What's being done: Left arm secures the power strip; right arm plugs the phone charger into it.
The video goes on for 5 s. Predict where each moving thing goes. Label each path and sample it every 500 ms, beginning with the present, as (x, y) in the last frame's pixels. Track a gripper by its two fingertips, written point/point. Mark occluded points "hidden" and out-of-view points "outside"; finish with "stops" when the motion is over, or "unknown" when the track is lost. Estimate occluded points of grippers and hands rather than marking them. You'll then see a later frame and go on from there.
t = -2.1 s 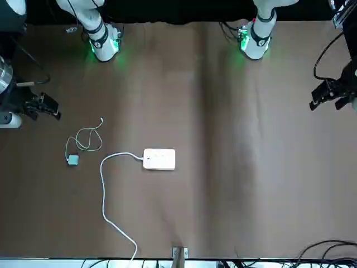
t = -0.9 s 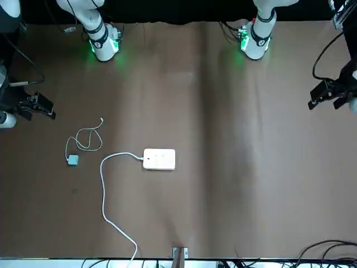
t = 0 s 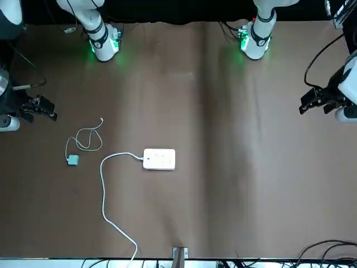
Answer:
left gripper: (55, 120)/(31, 121) (52, 120)/(28, 122) (46, 119)/(22, 124) (44, 118)/(22, 129) (42, 117)/(23, 136) (42, 120)/(28, 143) (43, 126)/(37, 150) (51, 136)/(48, 159) (60, 146)/(56, 168) (68, 148)/(64, 169) (71, 149)/(67, 169)
right gripper: (301, 113)/(326, 113) (297, 116)/(320, 116) (285, 122)/(306, 123) (279, 127)/(296, 127) (275, 133)/(287, 130) (259, 142)/(267, 139) (230, 155)/(235, 153) (206, 163)/(208, 161) (188, 161)/(190, 159) (174, 156)/(176, 154) (168, 157)/(170, 155)

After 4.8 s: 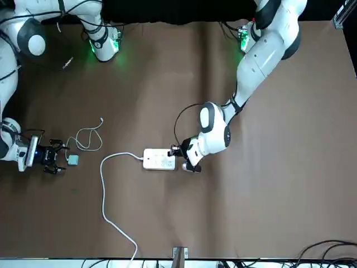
light blue phone charger: (73, 160) (73, 160) (73, 160) (73, 160) (73, 160) (73, 160) (73, 159) (71, 159) (55, 159) (40, 158) (52, 162)
left gripper: (70, 149)/(66, 169) (73, 150)/(69, 168) (75, 150)/(71, 167) (76, 151)/(73, 167) (77, 152)/(74, 167) (77, 153)/(73, 167) (77, 153)/(73, 167) (74, 154)/(70, 167) (58, 153)/(55, 166) (44, 151)/(40, 165) (56, 155)/(50, 167)

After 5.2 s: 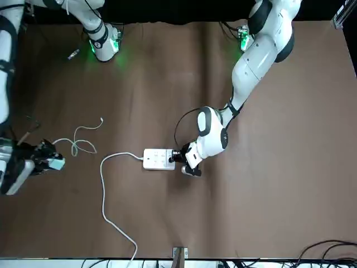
light blue phone charger: (56, 163) (81, 160) (107, 155) hidden hidden hidden hidden hidden hidden hidden hidden
left gripper: (61, 157)/(55, 168) (85, 154)/(80, 164) (113, 150)/(108, 158) (134, 148)/(128, 156) (147, 144)/(142, 151) (155, 143)/(150, 150) (157, 145)/(152, 152) (156, 149)/(152, 157) stops

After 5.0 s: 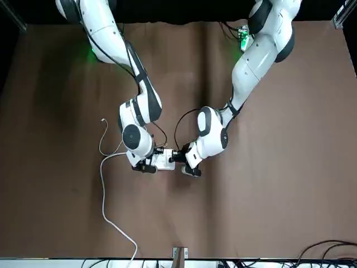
left gripper: (157, 150)/(152, 157) (157, 150)/(153, 157) (157, 150)/(153, 157) (157, 150)/(153, 157) (157, 150)/(153, 157) (157, 150)/(153, 158) (158, 150)/(153, 159) (159, 152)/(154, 160) (159, 158)/(157, 164) (128, 168)/(126, 174) (80, 160)/(78, 165)

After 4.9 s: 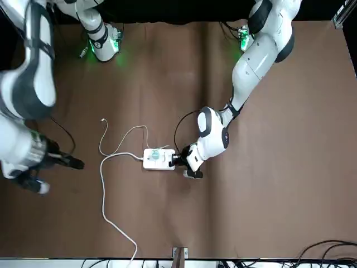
left gripper: (84, 164)/(81, 169) (57, 137)/(55, 142) (54, 137)/(35, 138) (48, 133)/(22, 132) (47, 128)/(20, 127) (48, 127)/(22, 127) (49, 127)/(23, 127) (49, 127)/(23, 126) (49, 126)/(23, 126) (49, 125)/(23, 125) (47, 123)/(21, 123)
right gripper: (170, 166)/(171, 163) (169, 170)/(170, 167) (178, 175)/(180, 171) (196, 177)/(198, 174) (220, 176)/(226, 173) (247, 174)/(260, 172) (273, 161)/(296, 161) (285, 147)/(311, 148) (298, 132)/(325, 134) (319, 118)/(346, 119) (325, 106)/(352, 108)

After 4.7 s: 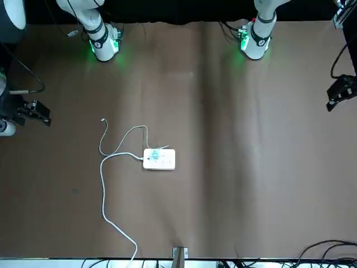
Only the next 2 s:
left gripper: (49, 125)/(23, 125) (46, 122)/(19, 122) stops
right gripper: (329, 111)/(356, 112) (322, 102)/(349, 104) (315, 98)/(343, 101) (310, 103)/(337, 105) (308, 102)/(334, 103)

